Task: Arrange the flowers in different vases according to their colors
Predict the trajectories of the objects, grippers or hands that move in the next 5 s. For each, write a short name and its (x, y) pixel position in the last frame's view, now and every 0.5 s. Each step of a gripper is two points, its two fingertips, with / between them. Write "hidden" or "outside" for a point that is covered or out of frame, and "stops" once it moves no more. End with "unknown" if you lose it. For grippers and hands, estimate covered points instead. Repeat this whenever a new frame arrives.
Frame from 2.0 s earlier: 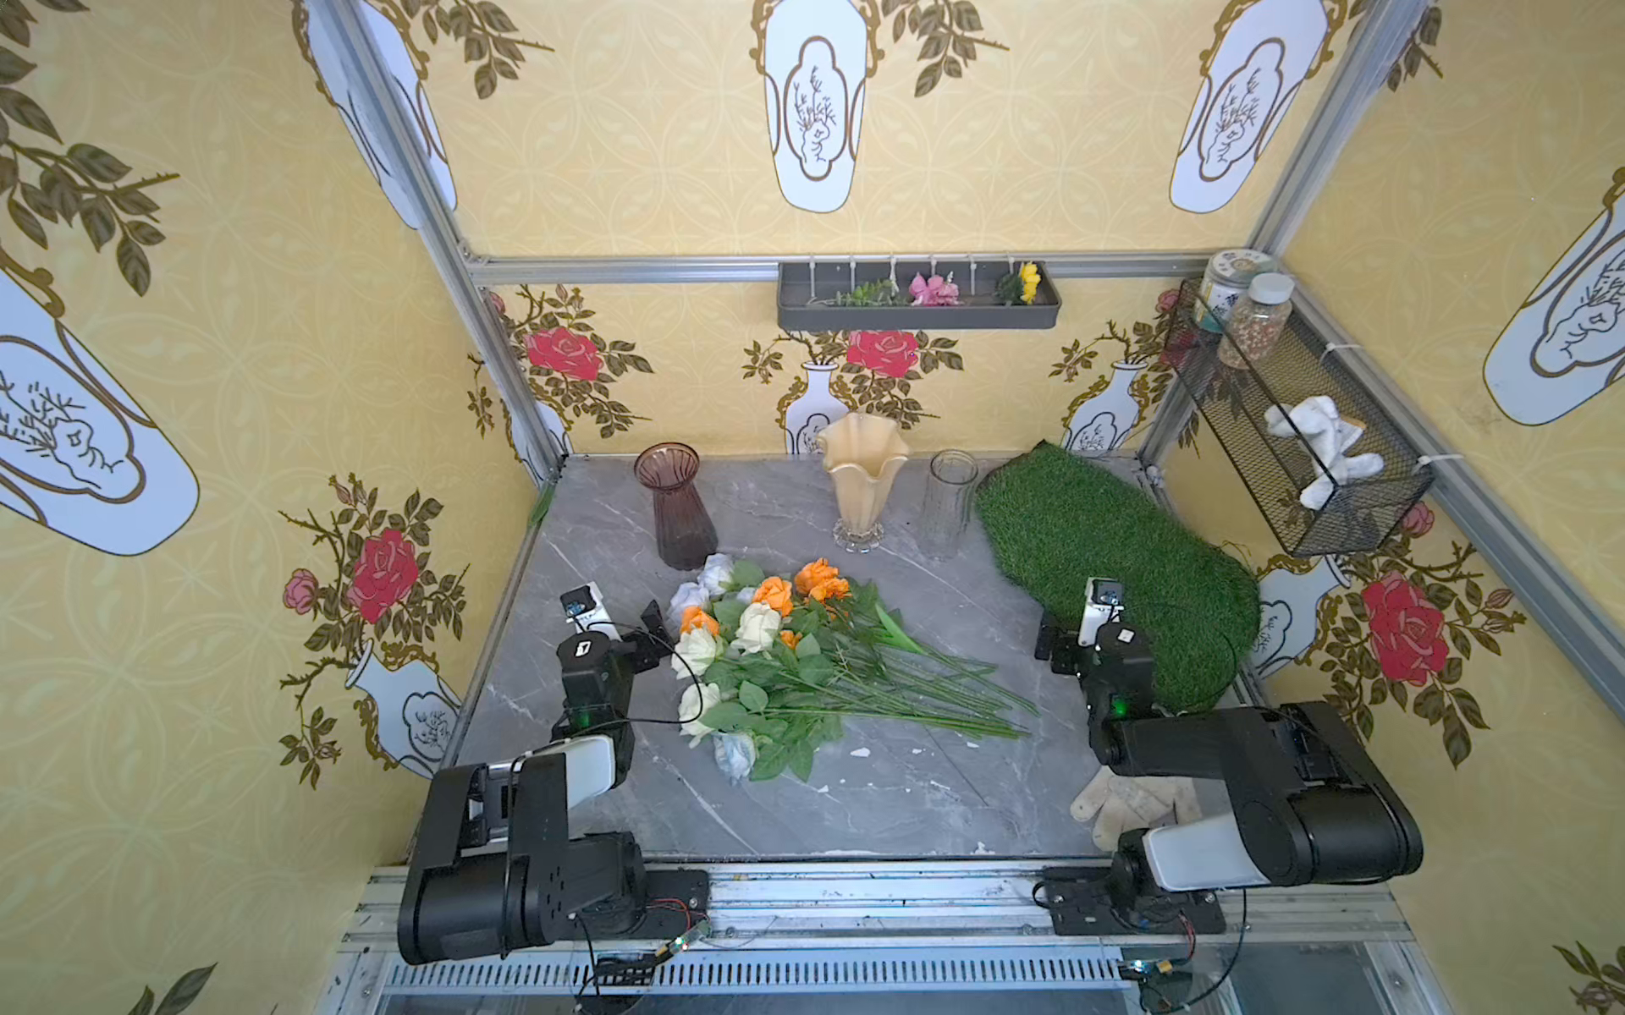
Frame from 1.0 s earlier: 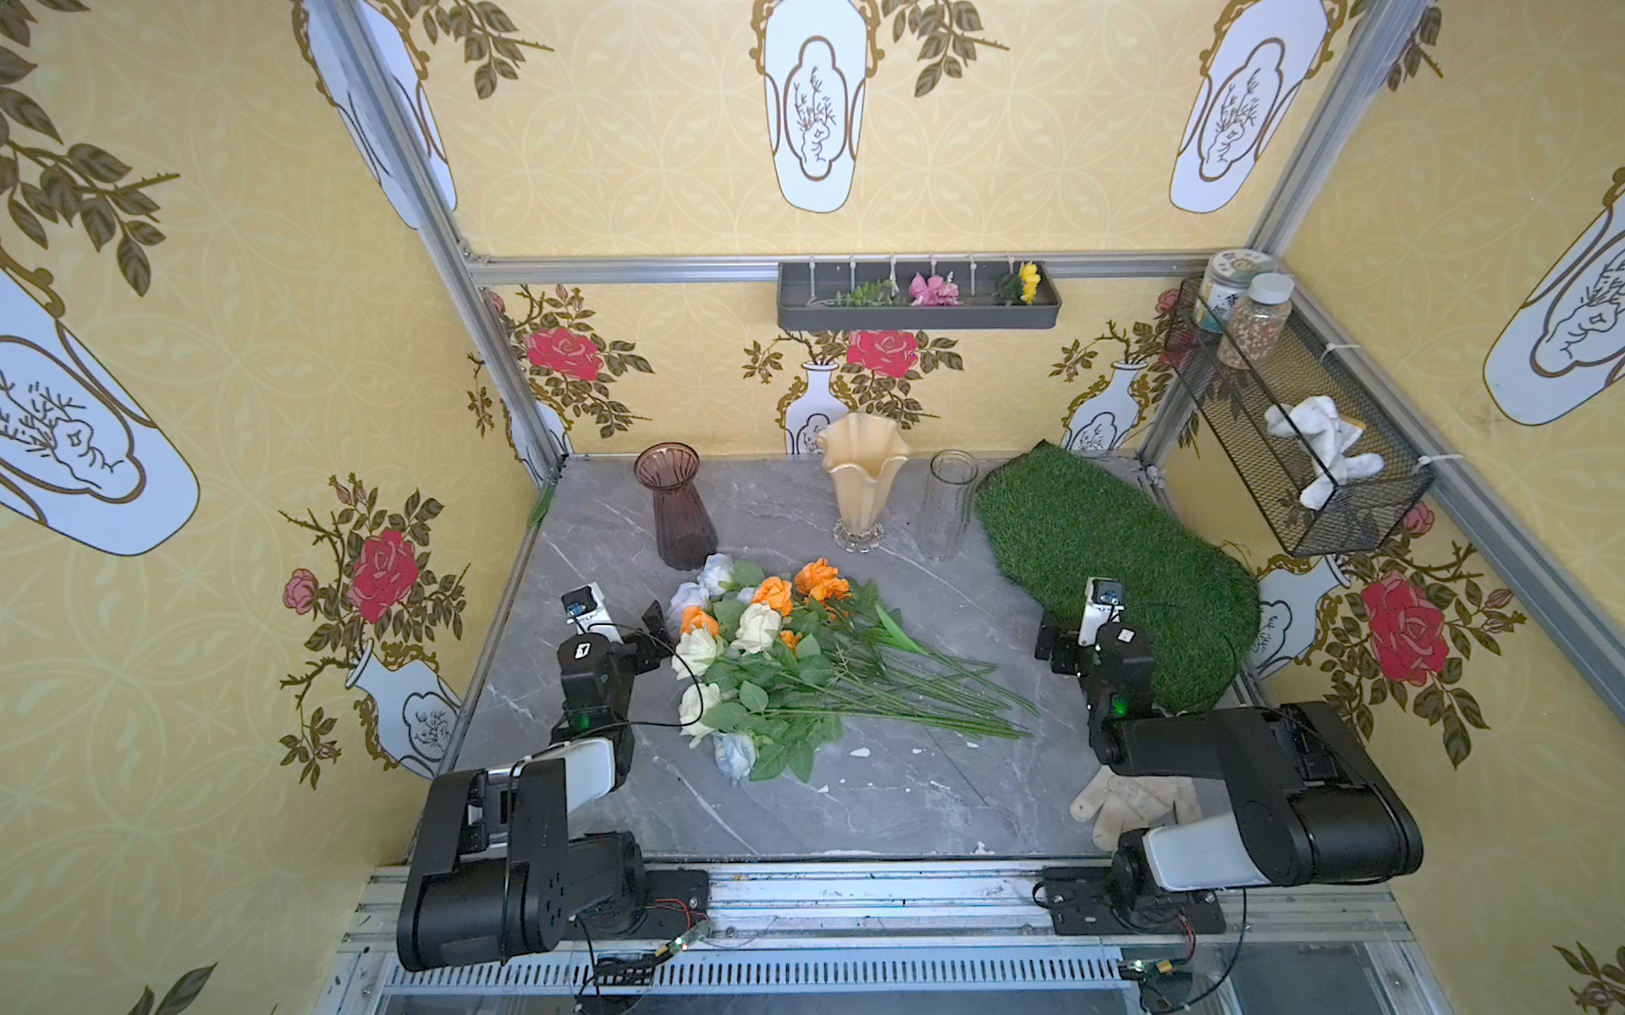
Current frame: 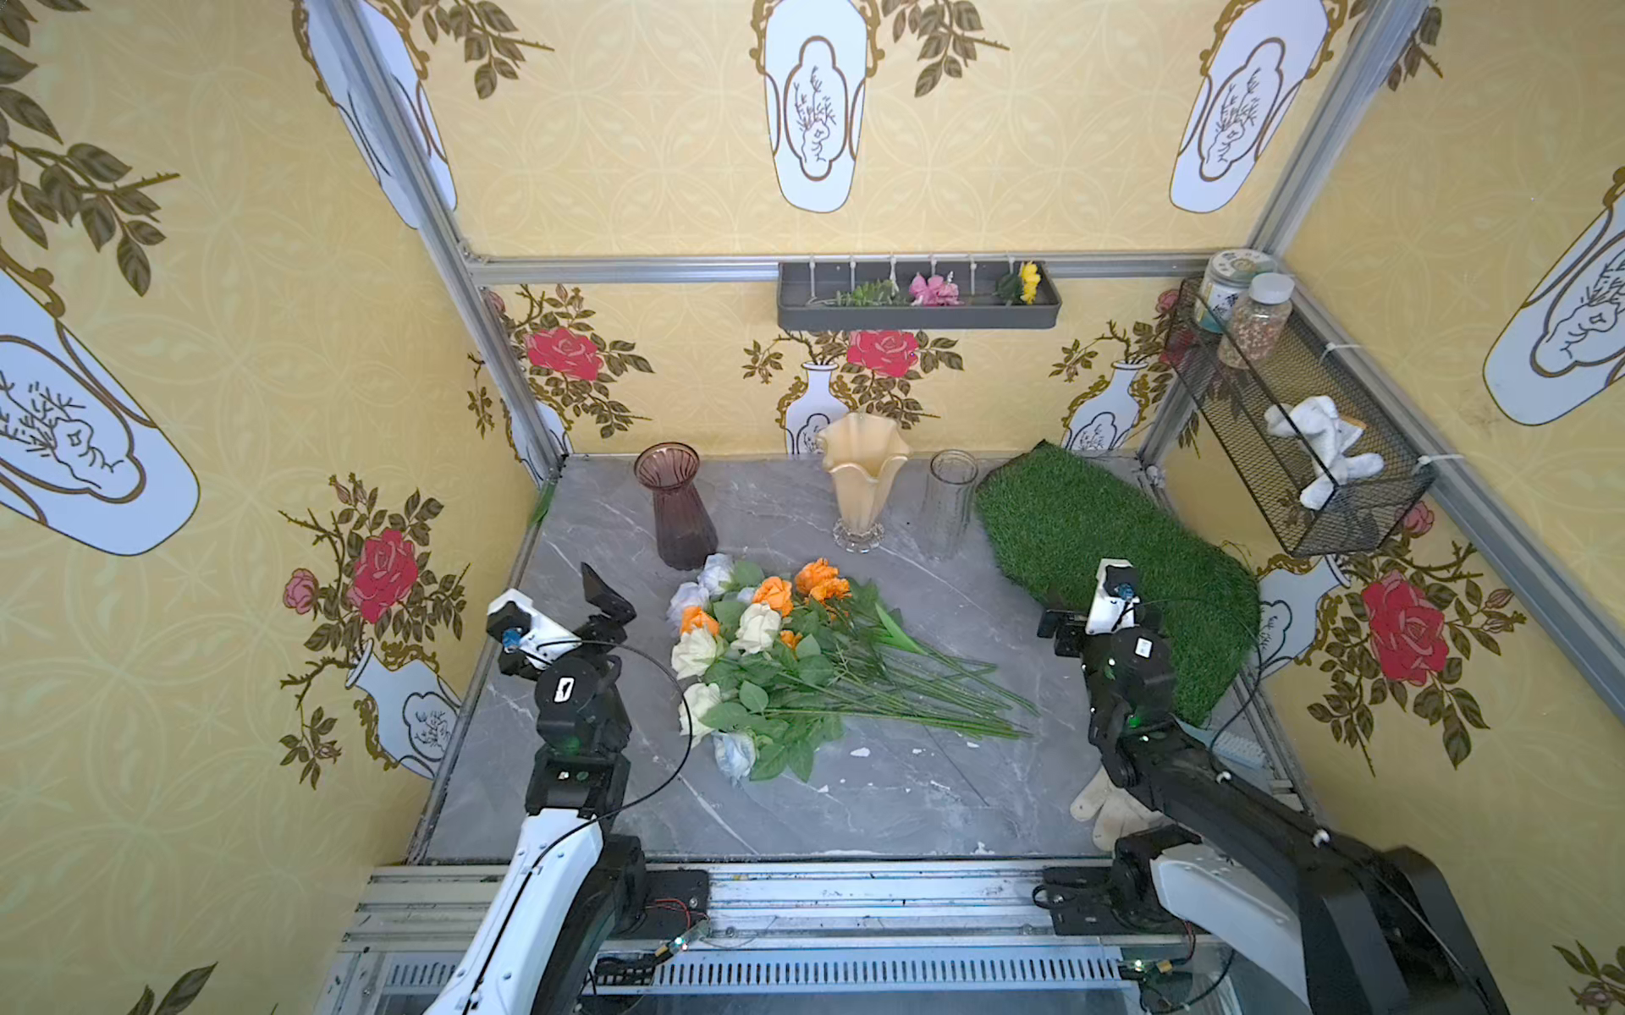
orange carnation: (871, 619) (871, 619) (871, 619) (871, 619) (869, 623) (863, 596) (871, 482) (977, 345) (1023, 309) (1002, 364) (963, 409)
robot's left gripper: (531, 612)/(592, 569) (521, 623)/(576, 564) (587, 670)/(643, 618) (608, 676)/(659, 631) (608, 673)/(656, 631) (606, 673)/(654, 630) (608, 677)/(661, 630) (632, 669)/(684, 630) (655, 660)/(703, 629) stops
robot's right gripper: (1054, 582)/(1122, 586) (1028, 546)/(1084, 559) (885, 665)/(920, 658) (869, 667)/(891, 663) (869, 660)/(872, 658) (864, 623)/(865, 623) (867, 514)/(868, 513) (973, 376)/(974, 376) (1016, 332)/(1017, 333) (992, 390)/(993, 390) (970, 407)/(1014, 412)

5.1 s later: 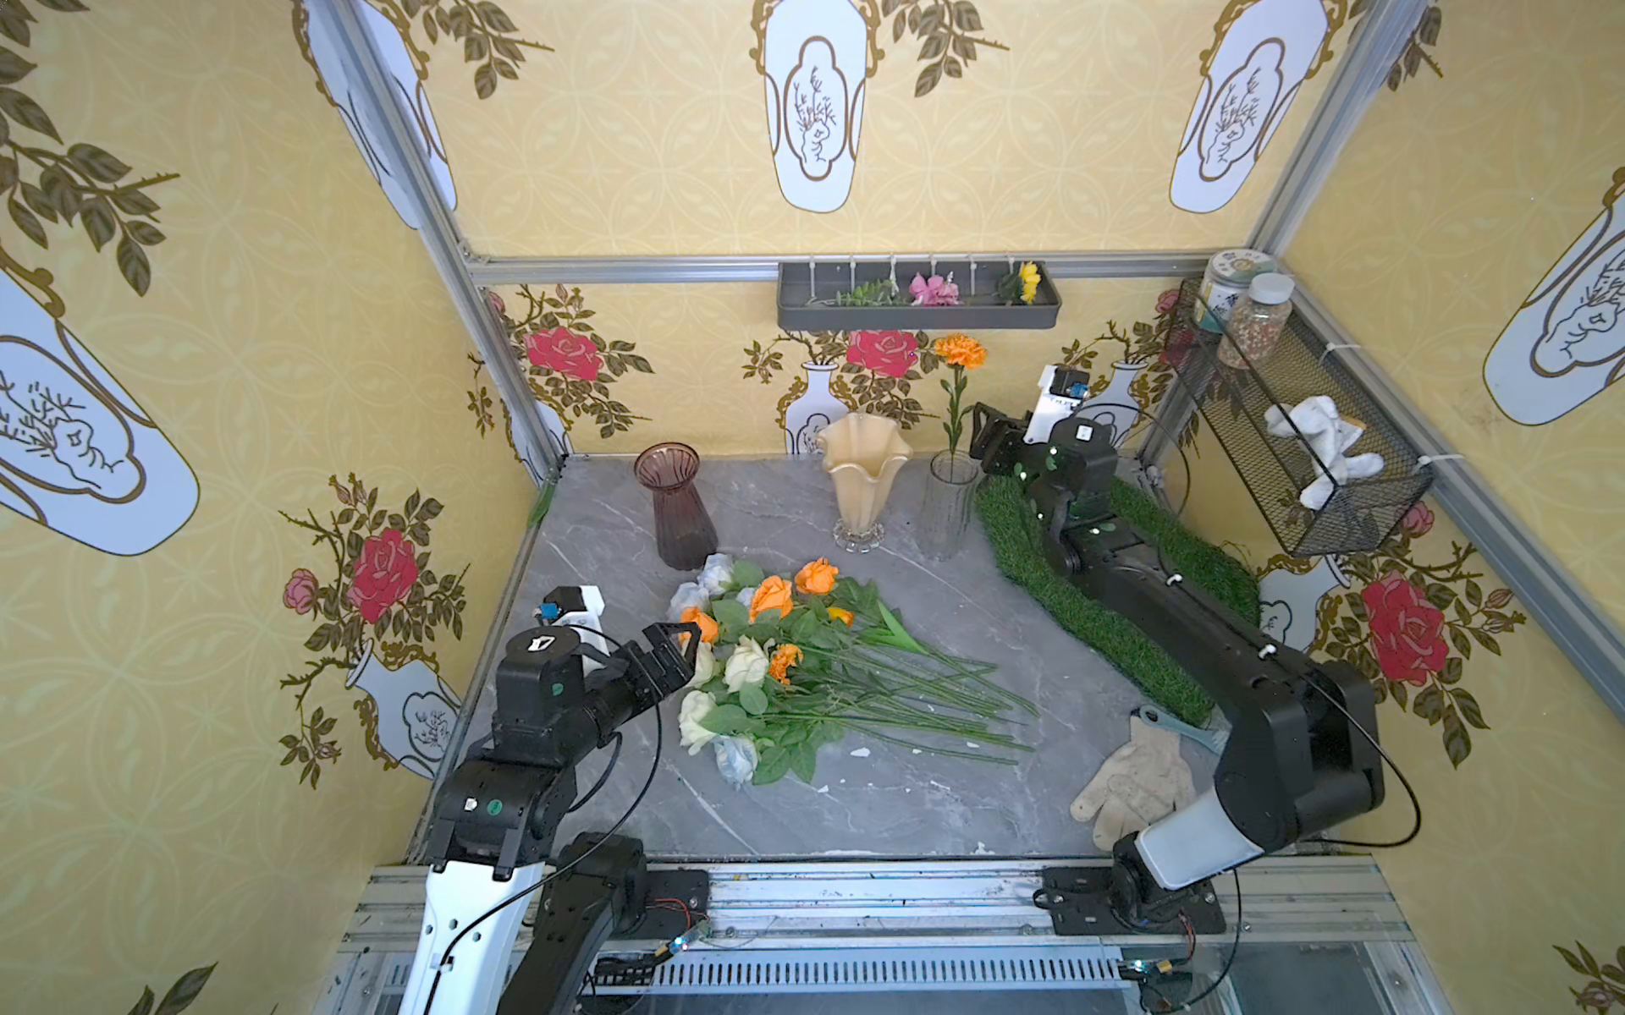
orange rose: (833, 637) (833, 637) (833, 637) (833, 637) (833, 637) (843, 609) (864, 524) (983, 366) (1057, 307) (1026, 353) (1015, 392)
robot's right gripper: (977, 407)/(1022, 415) (909, 569)/(950, 562) (873, 642)/(902, 629) (864, 640)/(879, 631) (861, 652)/(873, 642) (860, 624)/(861, 623) (864, 564)/(865, 563) (961, 405)/(963, 404) (1028, 331)/(1030, 331) (1005, 381)/(1007, 381) (974, 405)/(1022, 410)

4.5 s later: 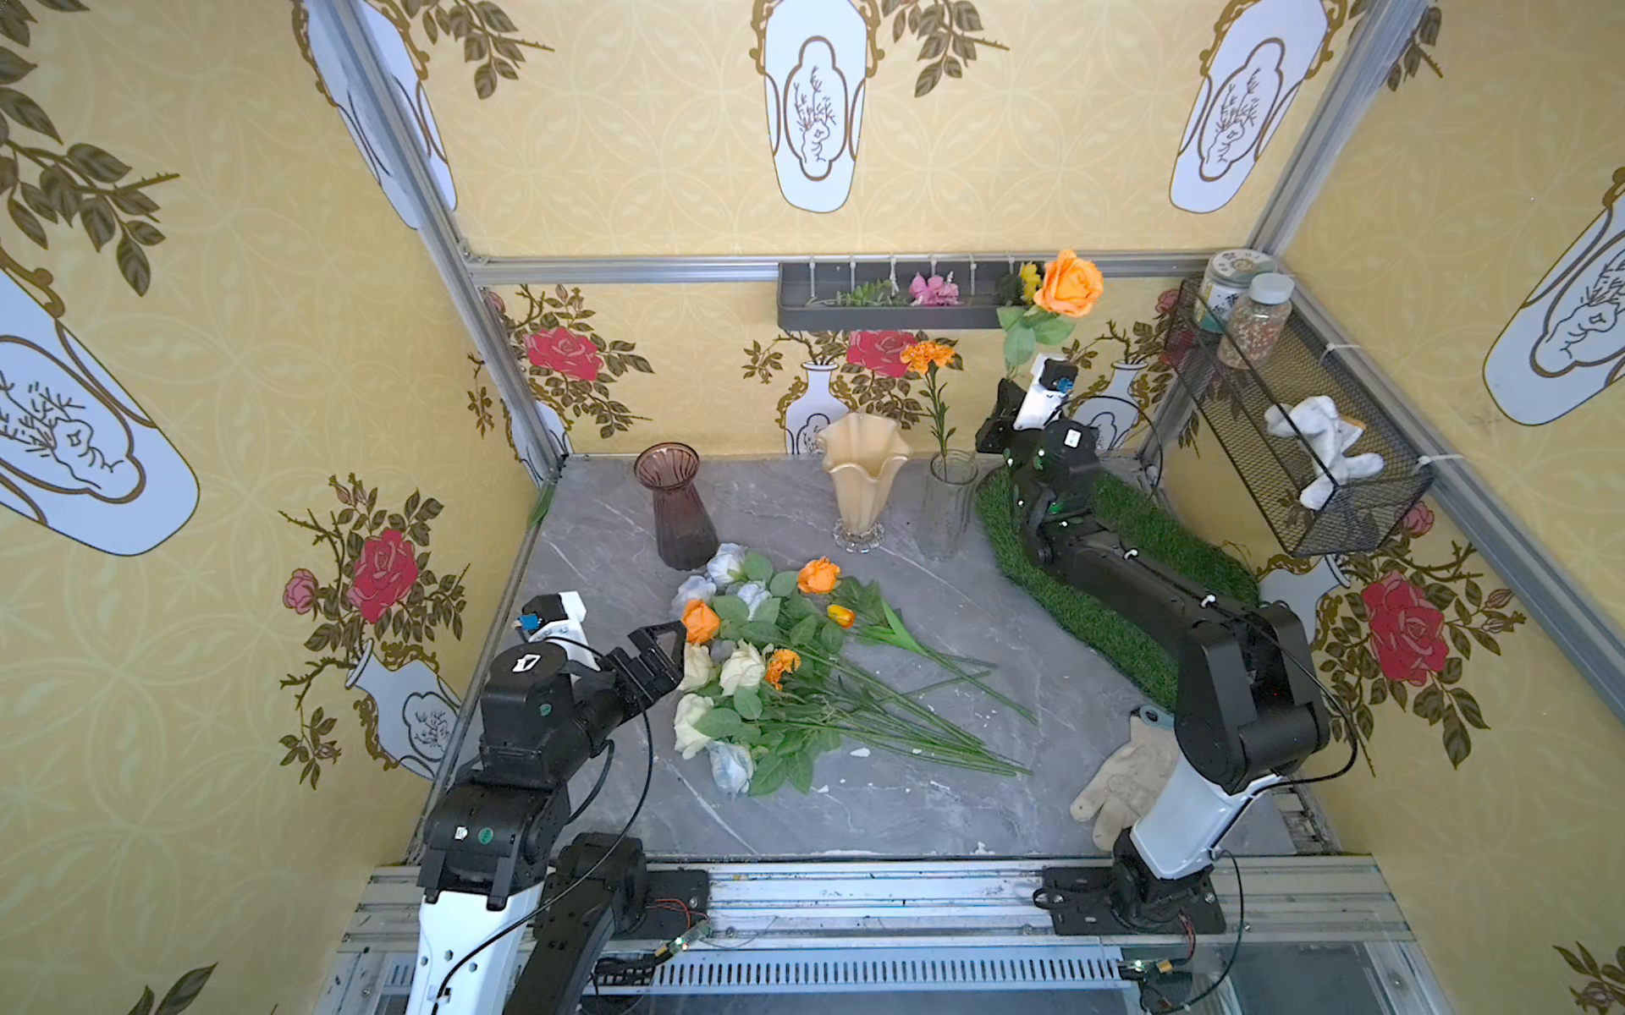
orange rose: (1026, 353) (1015, 392) (1006, 424) stops
orange rose: (787, 655) (787, 655) (787, 655) (787, 655) (787, 655) (791, 648) (799, 615) (805, 565) (894, 424) (1045, 290) (1026, 317)
robot's right gripper: (1005, 381)/(1007, 381) (974, 405)/(1022, 410) (962, 448)/(1018, 448) (902, 606)/(942, 591) (866, 656)/(883, 647) (831, 673)/(846, 660) (834, 649)/(835, 648) (834, 619)/(835, 617) (900, 492)/(902, 491) (1019, 345)/(1021, 346) (1025, 333)/(1027, 333)

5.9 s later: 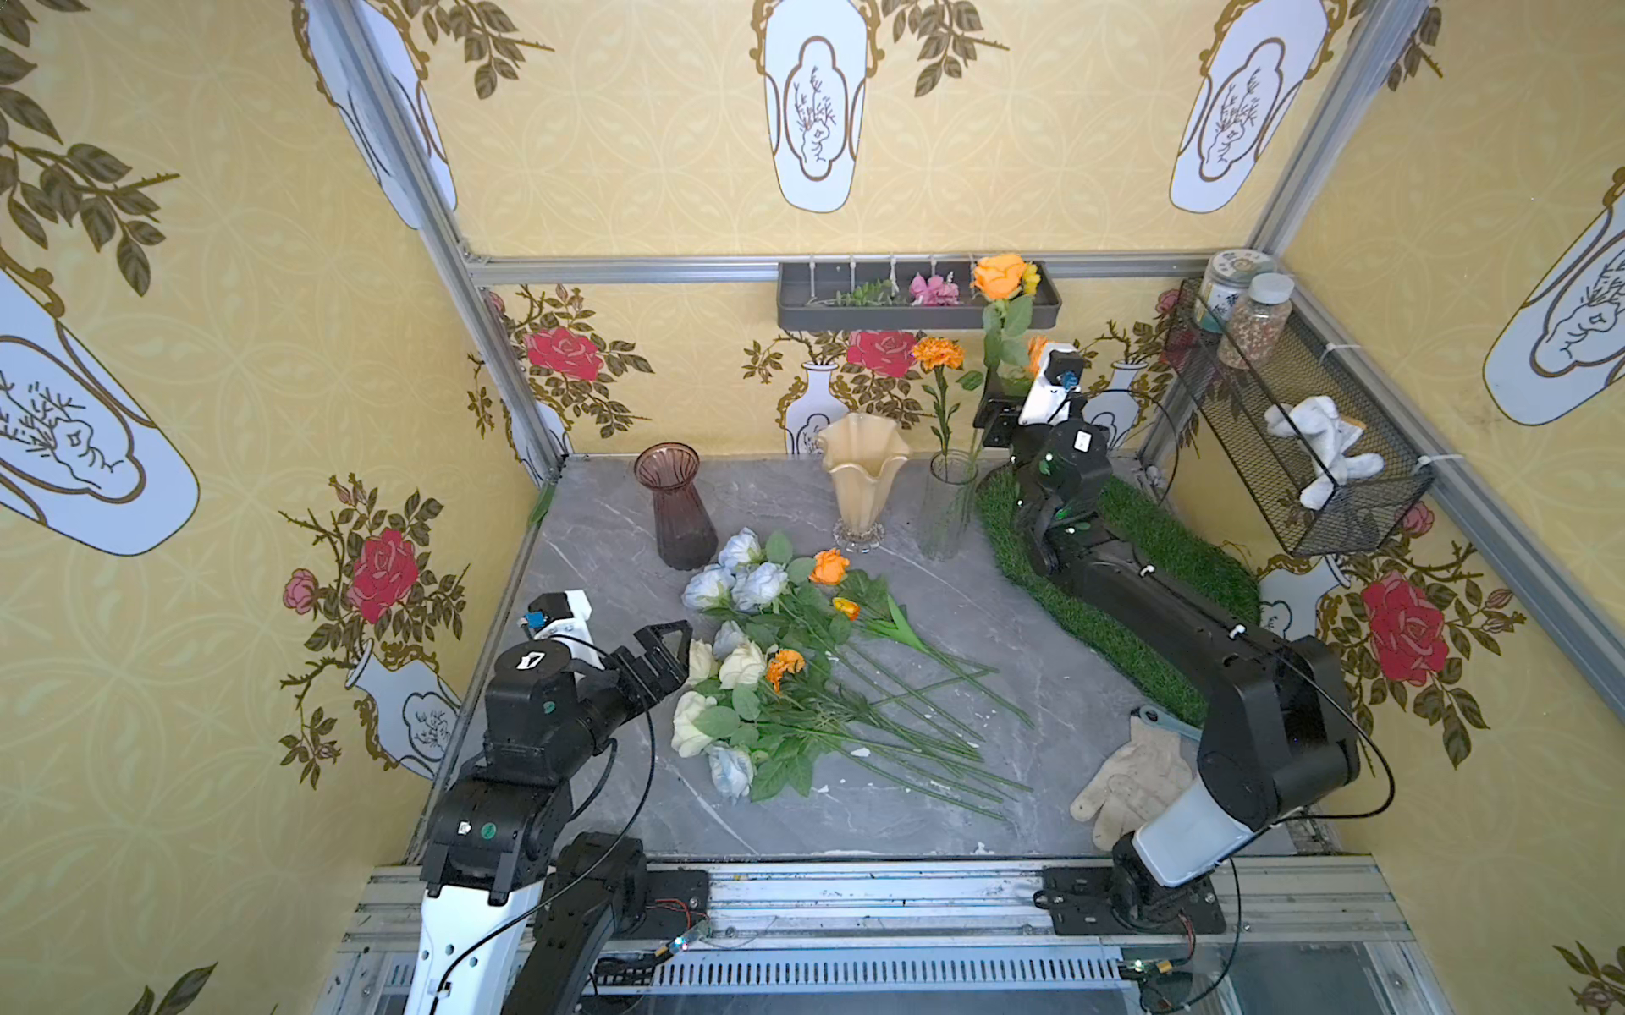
yellow tulip: (901, 639) (901, 639) (901, 639) (901, 639) (901, 639) (901, 639) (901, 639) (901, 638) (900, 635) (899, 632) (911, 545)
robot's right gripper: (992, 368)/(1047, 370) (961, 433)/(1005, 431) (894, 625)/(925, 621) (882, 625)/(910, 623) (872, 615)/(899, 616) (872, 615)/(899, 617) (905, 627)/(933, 623) (918, 662)/(938, 657) (917, 664)/(932, 660) (910, 658)/(912, 657) (907, 590)/(909, 589)

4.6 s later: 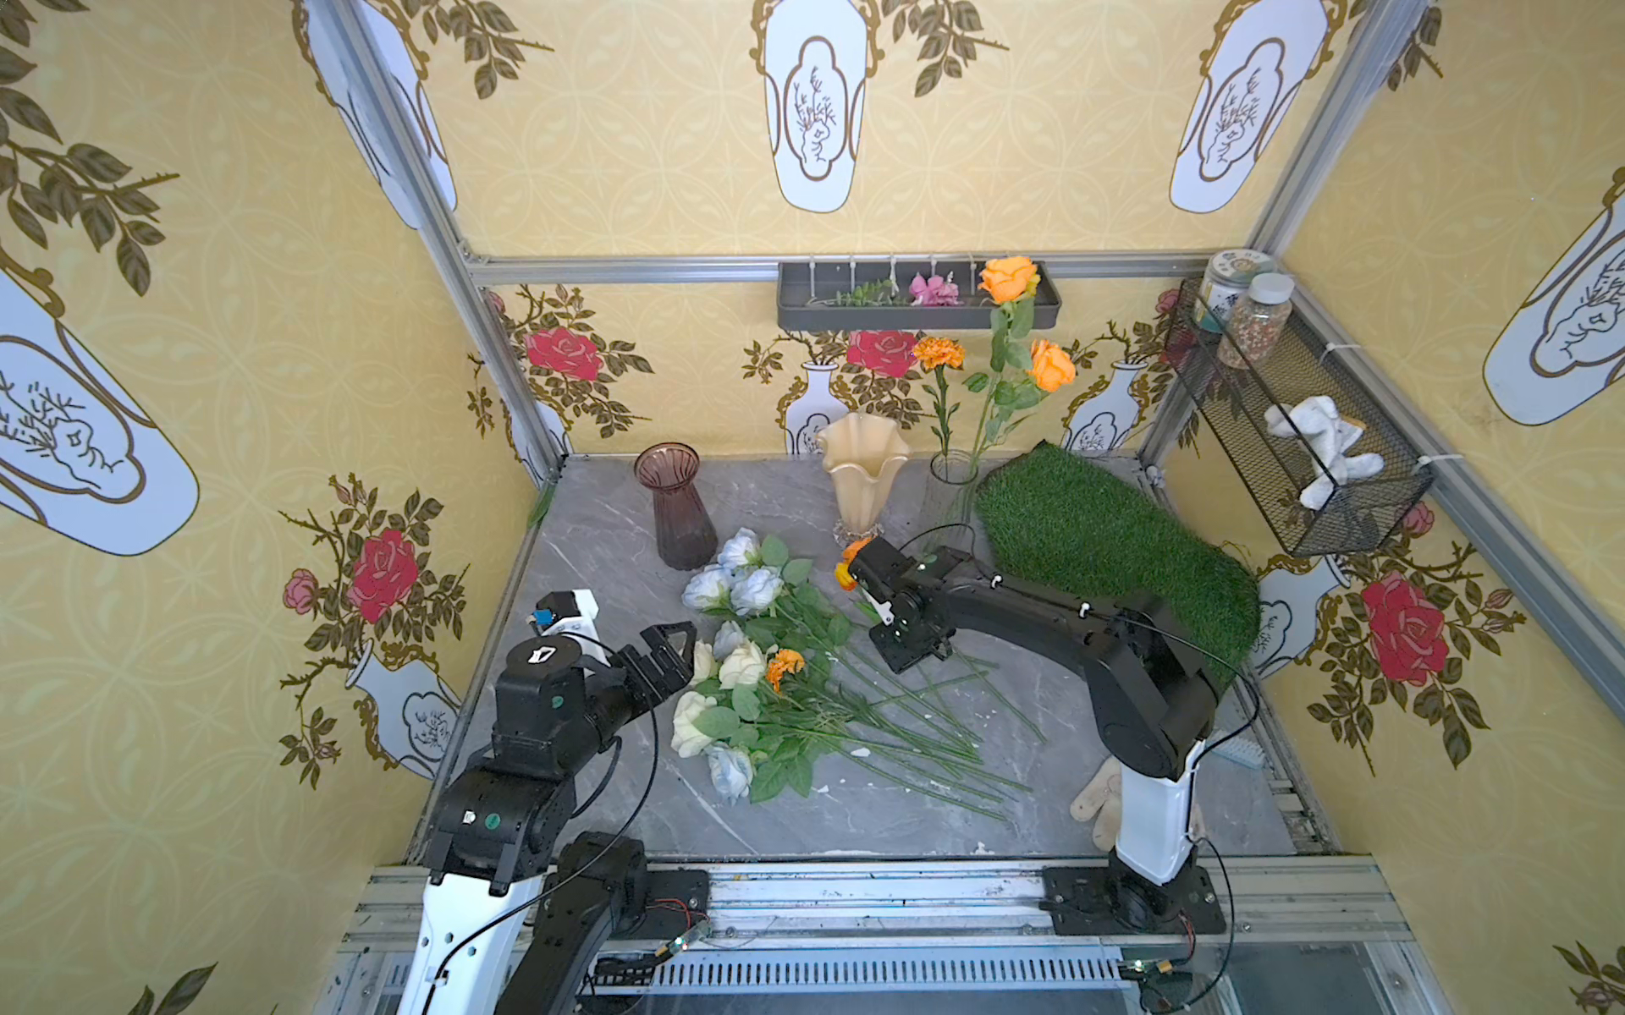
yellow tulip: (899, 632) (914, 523) (1013, 350) (1011, 355) (985, 406) (954, 473) stops
orange rose: (917, 612) (919, 612) (919, 612) (919, 612) (919, 612) (919, 612) (919, 612) (919, 612) (919, 613) (917, 608) (924, 537)
robot's right gripper: (905, 652)/(907, 651) (917, 560)/(919, 559) (988, 381)/(990, 381) (997, 371)/(1000, 371) (972, 420)/(990, 420) (966, 432)/(1018, 432) (933, 587)/(971, 584) (921, 620)/(940, 617) (925, 641)/(942, 636) (917, 631)/(918, 630) (929, 557)/(930, 556)

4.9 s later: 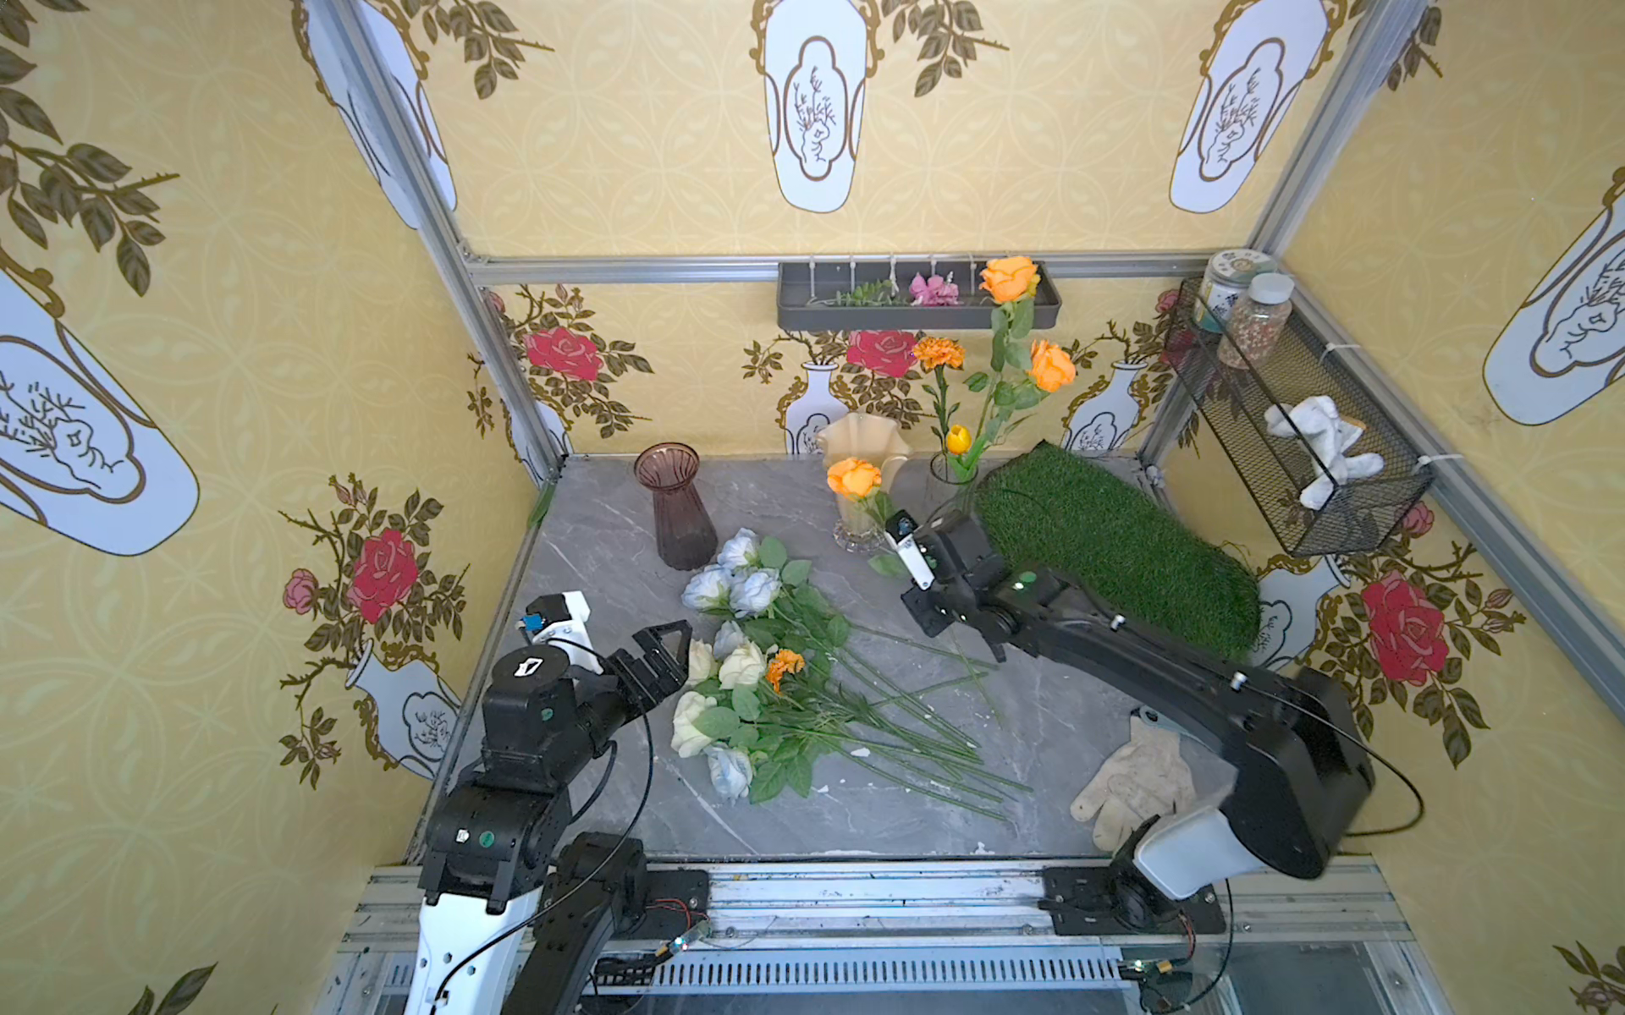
orange rose: (906, 563) (995, 431) (1084, 299) (1069, 294) (1030, 347) (983, 414) stops
robot's left gripper: (643, 658)/(693, 626) (645, 658)/(695, 625) (646, 658)/(696, 624) (646, 658)/(696, 625) (646, 658)/(696, 625) (645, 658)/(695, 625) (646, 659)/(696, 627) (653, 659)/(704, 624) (650, 659)/(701, 622) (658, 665)/(712, 633) (708, 683)/(743, 649)
robot's right gripper: (920, 584)/(922, 583) (1019, 411)/(1022, 411) (1061, 305)/(1063, 305) (1037, 318)/(1039, 318) (1003, 384)/(1006, 384) (980, 384)/(1040, 385) (1033, 422)/(1101, 438) (896, 622)/(947, 623) (851, 669)/(902, 663) (851, 665)/(897, 662) (824, 664)/(849, 659)

